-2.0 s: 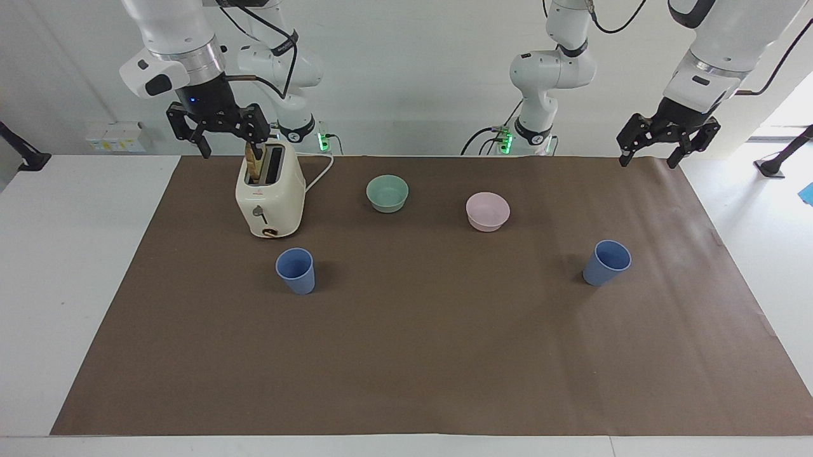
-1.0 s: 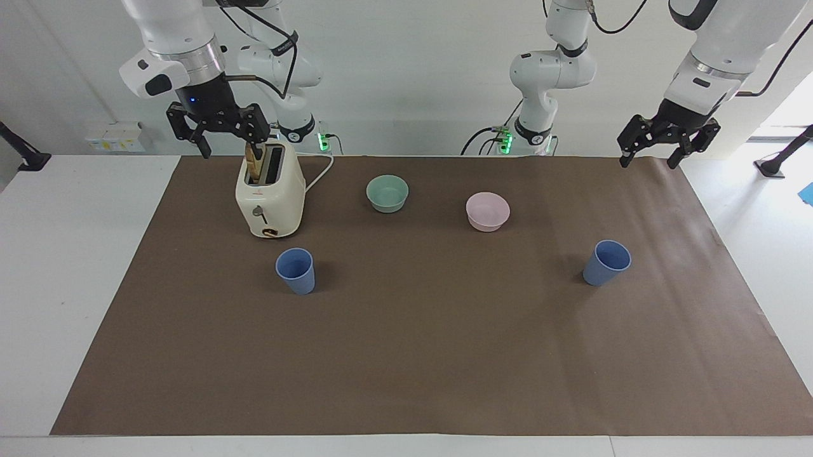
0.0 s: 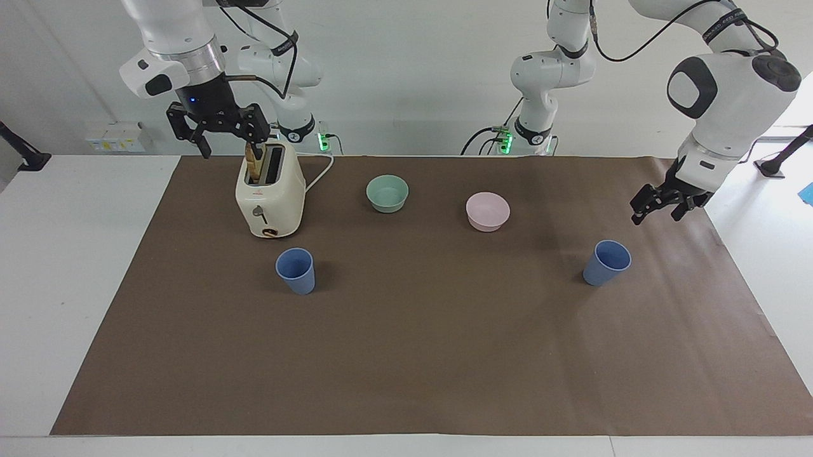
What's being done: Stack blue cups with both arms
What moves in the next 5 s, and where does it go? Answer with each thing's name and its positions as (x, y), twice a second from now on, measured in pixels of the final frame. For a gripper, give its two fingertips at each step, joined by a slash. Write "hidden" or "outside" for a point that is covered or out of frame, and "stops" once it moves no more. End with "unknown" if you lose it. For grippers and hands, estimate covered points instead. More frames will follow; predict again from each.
blue plastic cup: (607, 261) (607, 261) (607, 261) (606, 262) (613, 266) (536, 259) (471, 254) (448, 258) stops
robot's left gripper: (638, 221)/(675, 217) (618, 251)/(652, 247) (613, 261)/(643, 257) (620, 263)/(622, 263) (630, 265)/(632, 265) (550, 258)/(551, 258) (483, 252)/(485, 252) (459, 258)/(461, 258) (458, 260)/(461, 260) (451, 262)/(480, 258) (498, 256)/(533, 250)
robot's right gripper: (210, 155)/(257, 157) (210, 155)/(257, 157) (210, 155)/(257, 157) (210, 155)/(257, 157) (210, 155)/(257, 157) (210, 155)/(257, 157) (210, 155)/(257, 157) (209, 155)/(256, 157) (202, 155)/(250, 158) (204, 165)/(250, 168) (225, 211)/(267, 214)

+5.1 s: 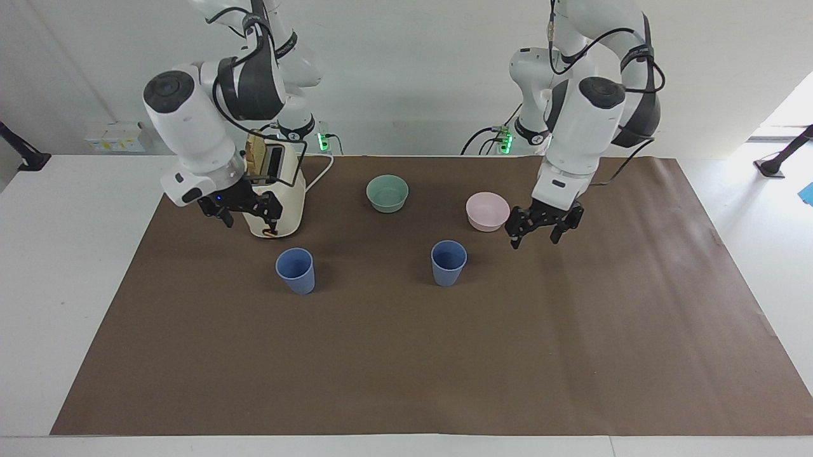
blue plastic cup: (296, 270) (296, 270) (296, 270) (298, 267) (322, 248) (386, 230) (435, 216) (456, 223) (455, 232) (454, 239) (449, 242)
robot's left gripper: (517, 247)/(553, 242) (576, 224)/(615, 223) (604, 195)/(646, 195) (618, 162)/(662, 162) (620, 151)/(666, 152) stops
robot's right gripper: (233, 225)/(273, 227) (255, 257)/(291, 258) (270, 266)/(296, 266) (283, 267)/(284, 267) (302, 244)/(304, 244) (366, 227)/(368, 227) (419, 207)/(421, 207) (437, 220)/(439, 220) (437, 231)/(439, 231) (436, 236)/(437, 236) (431, 238)/(433, 238)

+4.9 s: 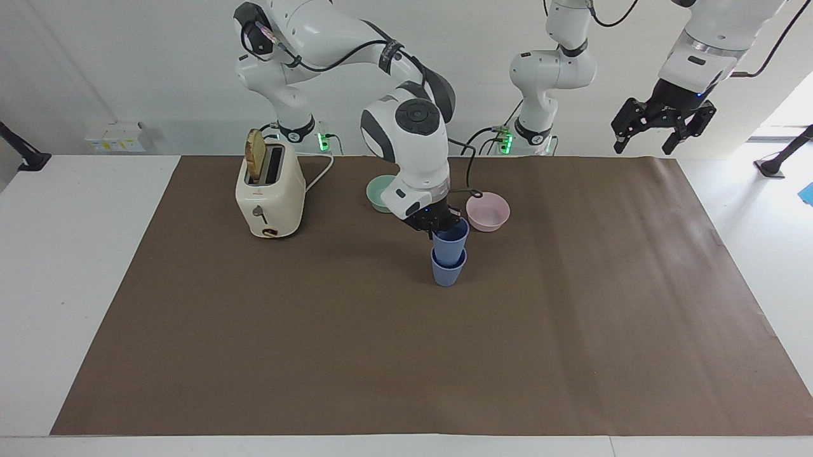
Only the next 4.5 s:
blue plastic cup: (450, 241) (446, 245) (446, 251) (450, 259) stops
robot's right gripper: (432, 238)/(433, 238) (428, 242)/(430, 242) (426, 246)/(433, 246) (416, 244)/(443, 246) (376, 239)/(415, 242) (302, 213)/(346, 213) (227, 178)/(277, 177) (203, 152)/(251, 154) (205, 142)/(252, 144) (204, 138)/(251, 140)

